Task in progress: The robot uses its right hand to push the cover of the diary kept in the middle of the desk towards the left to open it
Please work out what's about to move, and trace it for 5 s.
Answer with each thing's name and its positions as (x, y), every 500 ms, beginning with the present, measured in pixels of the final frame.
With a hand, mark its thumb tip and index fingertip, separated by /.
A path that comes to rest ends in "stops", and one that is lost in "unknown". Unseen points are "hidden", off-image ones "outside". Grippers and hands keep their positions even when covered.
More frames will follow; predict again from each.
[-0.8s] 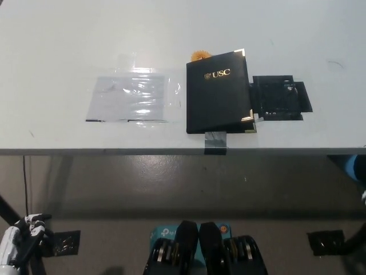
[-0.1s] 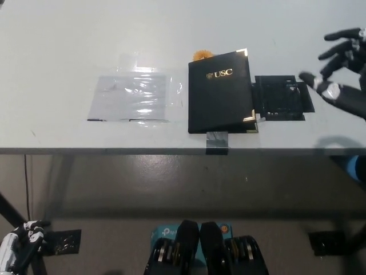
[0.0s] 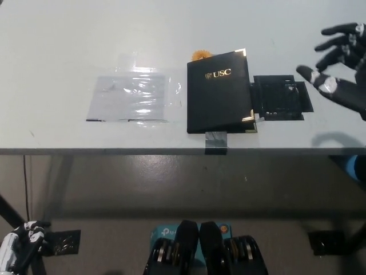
black USC diary: (220, 94) (220, 94) (220, 94) (220, 94) (219, 94) (216, 92) (214, 92) (206, 92) (199, 93) (191, 96) (189, 98)
left robot hand: (40, 229)/(50, 224) (40, 232)/(50, 227) (41, 235)/(51, 231) (41, 237)/(52, 233) (42, 240)/(52, 235) (43, 243)/(53, 238) (49, 242)/(58, 238) (56, 238)/(67, 235) (59, 236)/(70, 233) (64, 234)/(74, 231) (69, 231)/(79, 228)
right robot hand: (297, 69)/(323, 32) (290, 58)/(311, 50) (277, 74)/(294, 76) (270, 103)/(283, 102) (255, 107)/(268, 105) (228, 85)/(242, 86) (220, 78)/(235, 80) (207, 88)/(225, 82) (160, 99)/(190, 76) (134, 128)/(156, 92) (139, 144)/(149, 104)

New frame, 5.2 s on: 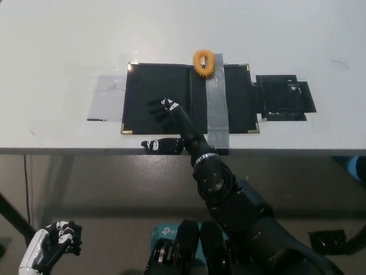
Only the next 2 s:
left robot hand: (70, 230)/(81, 227) (68, 234)/(78, 230) (69, 238)/(78, 233) (67, 239)/(74, 234) (63, 239)/(70, 235)
right robot hand: (142, 144)/(151, 103) (138, 122)/(161, 79) (179, 81)/(206, 49) (251, 101)/(273, 84) (320, 134)/(336, 123)

